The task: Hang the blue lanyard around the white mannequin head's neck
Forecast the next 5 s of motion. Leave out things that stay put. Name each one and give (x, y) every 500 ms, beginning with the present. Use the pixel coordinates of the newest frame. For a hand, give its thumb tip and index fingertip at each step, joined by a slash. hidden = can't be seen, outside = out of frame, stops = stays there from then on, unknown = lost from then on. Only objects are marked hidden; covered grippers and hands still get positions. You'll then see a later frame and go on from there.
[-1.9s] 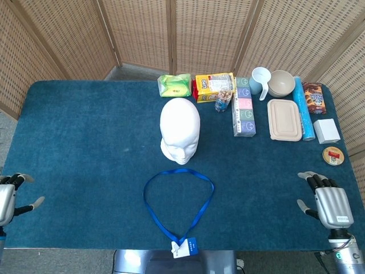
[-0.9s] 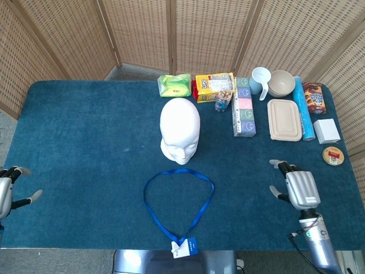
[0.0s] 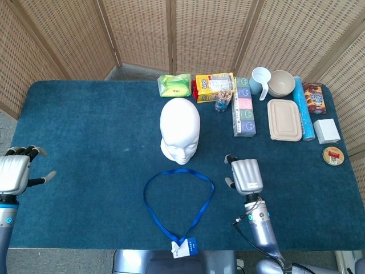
left hand: (55, 172)/(46, 154) (60, 169)/(51, 151) (62, 169)/(54, 151) (63, 169)/(55, 151) (64, 169)/(56, 152) (64, 170)/(56, 153) (64, 171)/(57, 154) (65, 171)/(58, 154) (66, 171)/(59, 154) (72, 170)/(66, 153) (102, 171)/(98, 154)
right hand: (226, 179)/(226, 162) (213, 184)/(213, 167) (210, 184)/(210, 168) (210, 185)/(211, 171) (210, 184)/(212, 175) (213, 182)/(215, 177) (215, 180)/(216, 177) (215, 179)/(216, 176) (215, 178)/(216, 174) (213, 178)/(214, 174) (210, 179)/(211, 176)

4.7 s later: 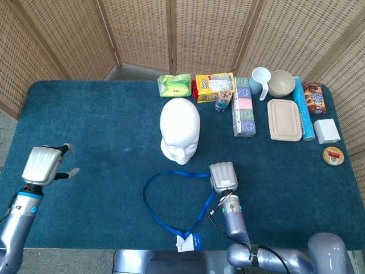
blue lanyard with badge: (182, 210) (181, 210) (181, 211) (182, 211) (182, 211) (182, 212) (183, 212) (184, 212) (184, 211) (182, 207) (175, 201)
left hand: (79, 169)/(73, 152) (117, 172)/(115, 155) (137, 176)/(134, 163) (148, 179)/(145, 167) (157, 180)/(153, 169) (159, 179)/(156, 171) (160, 178)/(156, 173) (159, 177)/(157, 173) (157, 174)/(155, 171) (150, 167)/(146, 164) (135, 162)/(130, 161)
right hand: (211, 178)/(212, 175) (210, 180)/(211, 176) (209, 183)/(210, 179) (210, 184)/(211, 181) (211, 185)/(213, 182) (213, 186)/(214, 182) (214, 186)/(215, 183) (215, 186)/(216, 183) (216, 186)/(217, 182) (212, 184)/(213, 181) (209, 181)/(210, 177)

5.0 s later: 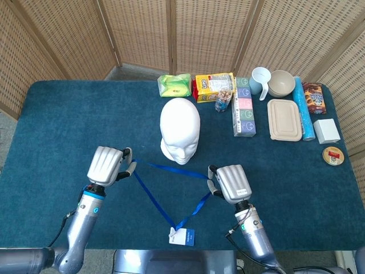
blue lanyard with badge: (175, 201) (174, 177) (173, 162) (175, 154) (177, 145) (180, 135) (184, 133) (184, 132) (199, 130) (200, 138) (199, 140)
left hand: (135, 162)/(130, 161) (130, 152)/(124, 151) (129, 140)/(122, 139) (139, 128)/(132, 127) (146, 115)/(139, 113) (148, 106)/(142, 105) (148, 100)/(142, 102) (145, 100)/(139, 101) (146, 108)/(140, 102) (147, 113)/(138, 90) (127, 119)/(116, 93)
right hand: (209, 181)/(210, 177) (215, 169)/(217, 165) (217, 155)/(219, 151) (210, 137)/(212, 133) (208, 117)/(209, 113) (208, 103)/(211, 98) (212, 93)/(215, 88) (214, 92)/(217, 87) (216, 94)/(219, 89) (214, 94)/(217, 80) (225, 92)/(227, 76)

